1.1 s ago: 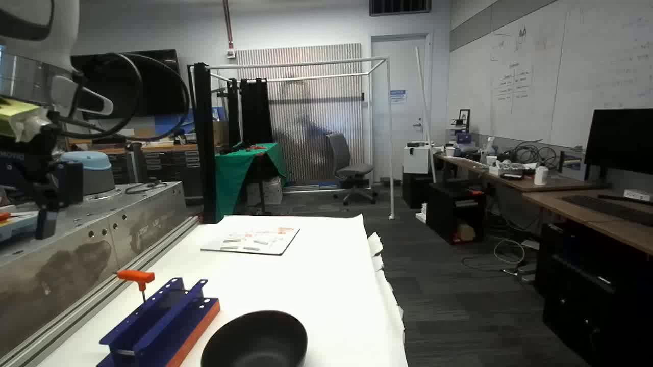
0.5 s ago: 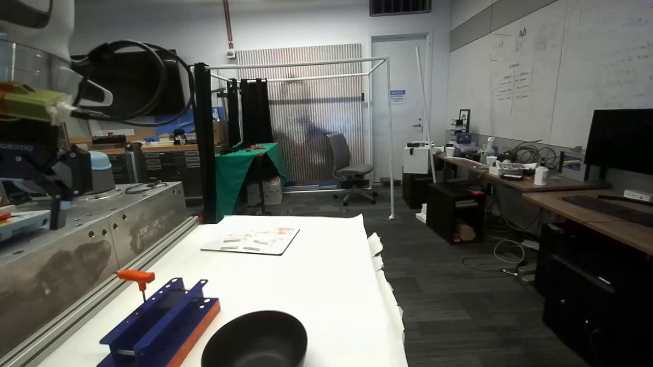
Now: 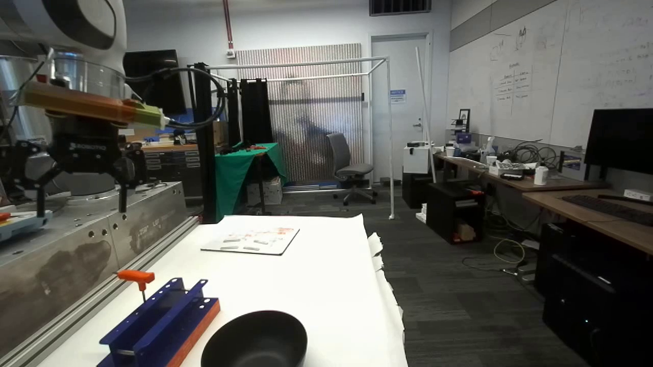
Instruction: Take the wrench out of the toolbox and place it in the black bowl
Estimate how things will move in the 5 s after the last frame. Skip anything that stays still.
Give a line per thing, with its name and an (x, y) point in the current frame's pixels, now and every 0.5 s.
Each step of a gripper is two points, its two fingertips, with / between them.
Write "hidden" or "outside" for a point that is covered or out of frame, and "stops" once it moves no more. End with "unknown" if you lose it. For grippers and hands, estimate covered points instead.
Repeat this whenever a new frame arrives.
orange T-handle wrench: (140, 291) (140, 290) (146, 288) (148, 287) (150, 286) (152, 285) (151, 285) (150, 286) (147, 281) (154, 266) (183, 244)
gripper: (122, 212)/(47, 216) (129, 259)/(71, 270) (126, 277)/(87, 292) (140, 248)/(127, 259) (164, 237)/(147, 248) (154, 250)/(114, 264) (158, 263)/(114, 277) (155, 275)/(137, 281) (153, 276)/(142, 279) (143, 244)/(131, 247) (156, 187)/(144, 190)

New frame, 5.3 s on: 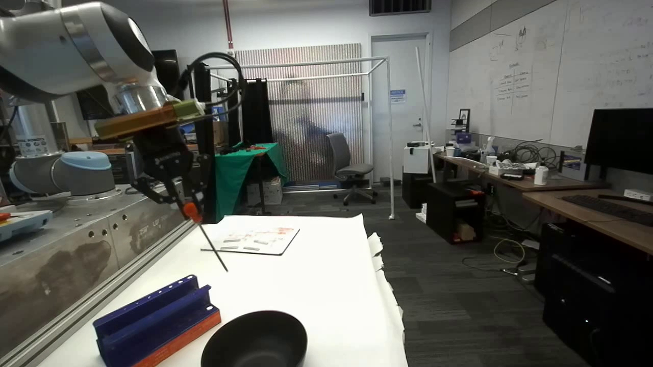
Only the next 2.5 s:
orange T-handle wrench: (202, 229) (234, 291) (239, 316) (247, 325) (254, 325) (258, 325)
gripper: (202, 214)/(191, 219) (238, 280)/(227, 285) (246, 308)/(229, 316) (250, 297)/(208, 313) (231, 246)/(184, 253) (199, 190)/(148, 190)

